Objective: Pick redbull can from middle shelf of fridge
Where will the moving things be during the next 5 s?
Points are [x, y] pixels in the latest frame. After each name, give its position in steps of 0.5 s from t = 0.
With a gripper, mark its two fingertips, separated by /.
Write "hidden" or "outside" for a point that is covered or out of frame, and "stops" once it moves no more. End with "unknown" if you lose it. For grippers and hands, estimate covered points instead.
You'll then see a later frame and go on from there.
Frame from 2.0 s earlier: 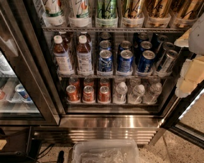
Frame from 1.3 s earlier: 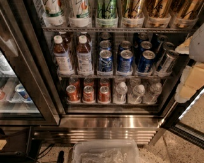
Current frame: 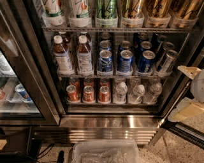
robot gripper: [169, 119]/[178, 67] [167, 116]/[178, 65] [166, 116]/[178, 66] [157, 112]/[177, 68] [149, 102]/[177, 65] [150, 95]/[184, 64] [149, 93]/[185, 65] [148, 92]/[184, 65] [147, 90]/[184, 64] [148, 85]/[181, 64] [149, 81]/[181, 64]

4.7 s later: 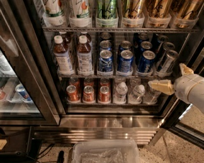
robot gripper: [149, 83]/[181, 64] [149, 80]/[182, 64] [149, 76]/[181, 63] [150, 71]/[180, 60] [153, 69]/[184, 60] [158, 66]/[180, 60] [159, 66]/[179, 60] [159, 66]/[179, 60] [159, 65]/[179, 60] [158, 64]/[178, 59] [158, 64]/[177, 60]

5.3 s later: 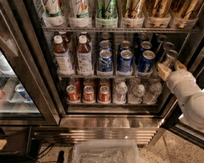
silver Red Bull can: [167, 62] [167, 62] [165, 60] [166, 56] [165, 54] [167, 54] [174, 60] [186, 64] [181, 73] [168, 85] [155, 96]
robot gripper: [158, 64]/[176, 60] [158, 64]/[175, 60] [157, 62]/[174, 59] [158, 58]/[176, 53] [158, 55]/[175, 50] [159, 57]/[177, 52] [165, 65]/[184, 58] [174, 70]/[197, 63] [170, 81]/[192, 70] [158, 95]/[179, 79] [147, 110]/[166, 88]

